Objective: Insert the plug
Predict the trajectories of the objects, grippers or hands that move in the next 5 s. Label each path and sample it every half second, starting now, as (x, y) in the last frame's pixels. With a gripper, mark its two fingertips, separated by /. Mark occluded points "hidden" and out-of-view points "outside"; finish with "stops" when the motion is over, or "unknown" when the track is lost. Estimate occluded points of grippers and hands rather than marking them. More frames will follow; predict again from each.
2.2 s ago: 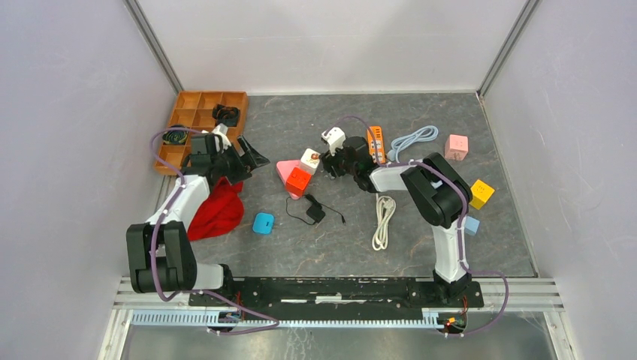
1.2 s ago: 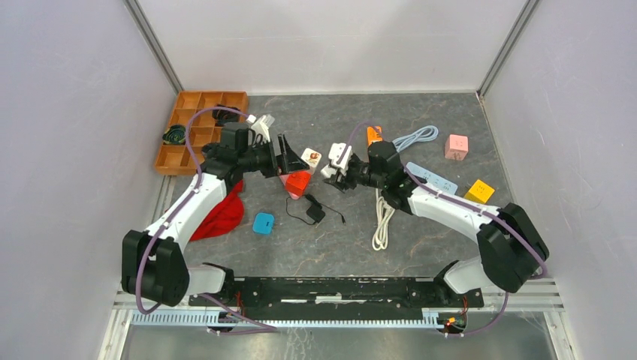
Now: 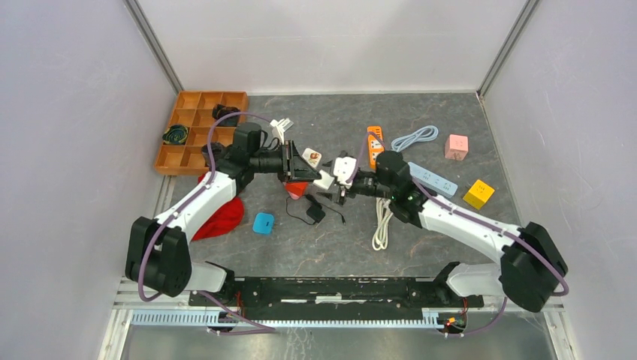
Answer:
white plug adapter: (323, 180) (326, 161) (326, 155) (325, 159) (316, 162) (304, 169) (300, 175) stops
robot's left gripper: (318, 178)/(320, 177) (322, 159)/(322, 156) (322, 156)/(321, 152) (322, 160)/(321, 154) (285, 150)/(296, 137) (270, 170)/(286, 161) (272, 179)/(288, 170) (275, 182)/(290, 172) stops
robot's right gripper: (317, 193)/(322, 166) (322, 178)/(333, 150) (322, 165)/(331, 147) (325, 167)/(333, 152) (316, 155)/(323, 141) (303, 172)/(308, 160) (298, 173)/(302, 162) stops

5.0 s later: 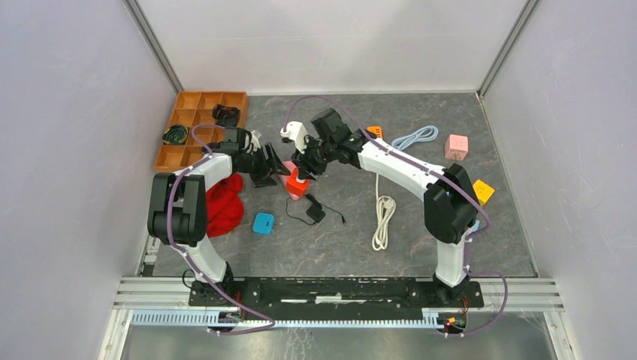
white plug adapter: (300, 177) (300, 178) (302, 179) (311, 178) (309, 167) (306, 152) (305, 148) (304, 148) (306, 151) (308, 156) (318, 159)
robot's left gripper: (278, 183)/(290, 174) (278, 184)/(290, 175) (280, 186)/(292, 178) (279, 185)/(290, 177) (265, 180)/(280, 171) (271, 152)/(289, 154) (288, 150)/(306, 159) (293, 146)/(311, 156) (292, 148)/(308, 156) (289, 152)/(306, 160) (265, 159)/(286, 158)
robot's right gripper: (299, 176)/(303, 165) (295, 176)/(299, 165) (308, 194)/(312, 183) (312, 194)/(315, 183) (306, 178)/(312, 168) (303, 138)/(312, 133) (298, 132)/(306, 129) (299, 137)/(307, 134) (304, 141)/(311, 138) (310, 150)/(316, 148) (319, 156)/(326, 149)

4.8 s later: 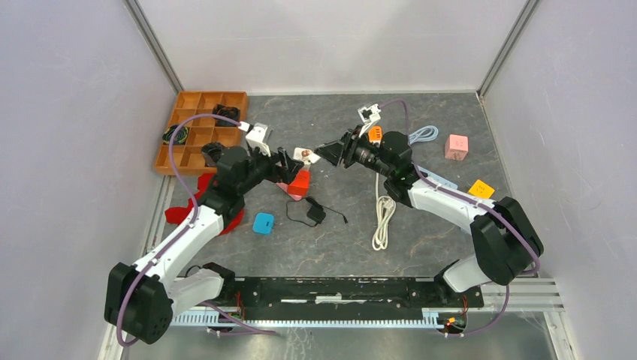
white plug adapter: (314, 157) (322, 162) (312, 167) (304, 171) stops
robot's left gripper: (282, 155)/(302, 162) (258, 167)/(277, 158) (268, 188)/(283, 178) (271, 186)/(283, 178) (273, 183)/(285, 175) (275, 182)/(285, 174) stops
robot's right gripper: (316, 150)/(323, 146) (317, 161)/(323, 152) (304, 174)/(307, 161) (297, 177)/(299, 164) stops

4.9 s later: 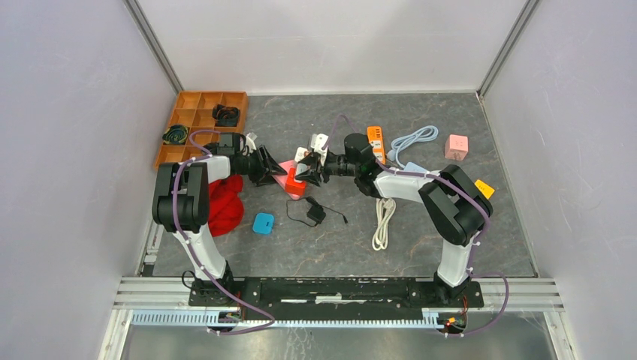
white plug adapter: (302, 171) (303, 173) (306, 175) (316, 182) (314, 171) (315, 163) (317, 168) (318, 158) (318, 149) (318, 146) (316, 139)
robot's left gripper: (278, 181)/(286, 174) (278, 181)/(286, 174) (278, 179)/(286, 172) (275, 180)/(285, 172) (284, 152)/(298, 146) (303, 171)/(316, 167) (309, 169)/(318, 166) (314, 162)/(316, 160) (315, 145)/(315, 143) stops
robot's right gripper: (298, 177)/(300, 165) (296, 175)/(299, 164) (312, 192)/(316, 181) (321, 197)/(325, 188) (316, 178)/(320, 167) (315, 173)/(319, 161) (315, 177)/(318, 165) (318, 182)/(327, 154) (325, 167)/(333, 142) (317, 158)/(323, 133) (316, 153)/(319, 139)

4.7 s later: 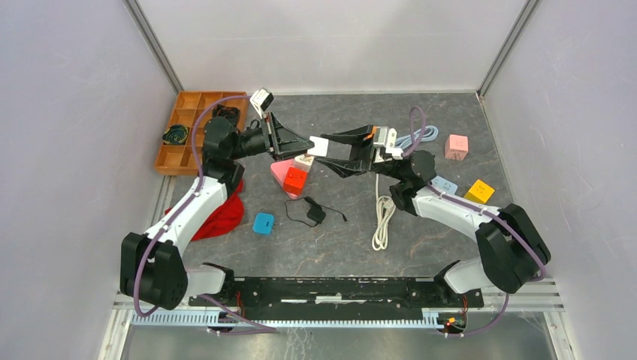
white plug adapter: (318, 146) (314, 136) (310, 126) (297, 170) stops
robot's left gripper: (315, 146)/(315, 144) (301, 148)/(304, 137) (272, 159)/(286, 149) (276, 184)/(287, 176) (280, 183)/(289, 176) stops
robot's right gripper: (316, 157)/(321, 136) (315, 151)/(318, 136) (308, 127)/(314, 116) (297, 169)/(301, 158) stops

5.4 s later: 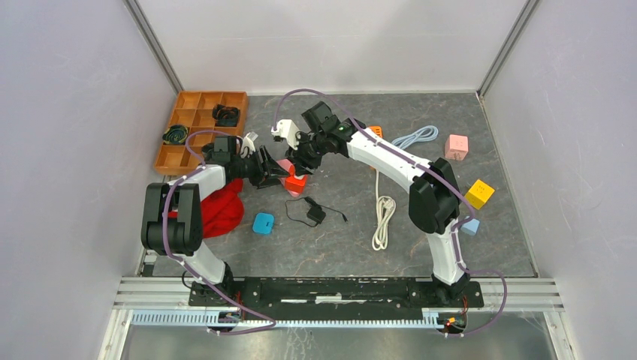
robot's left gripper: (281, 182)/(289, 175) (281, 182)/(289, 175) (282, 182)/(289, 175) (282, 182)/(290, 176) (282, 182)/(290, 176) (283, 182)/(290, 176) (283, 183)/(290, 176) (283, 183)/(290, 176) (276, 175)/(289, 166) (257, 172)/(277, 161) (244, 182)/(265, 169)
robot's right gripper: (296, 173)/(299, 162) (296, 173)/(298, 162) (296, 174)/(299, 163) (287, 174)/(290, 163) (288, 176)/(290, 165) (290, 174)/(293, 163) (295, 177)/(298, 166) (294, 174)/(297, 163) (302, 180)/(312, 159) (326, 170)/(346, 152) (354, 182)/(378, 170)

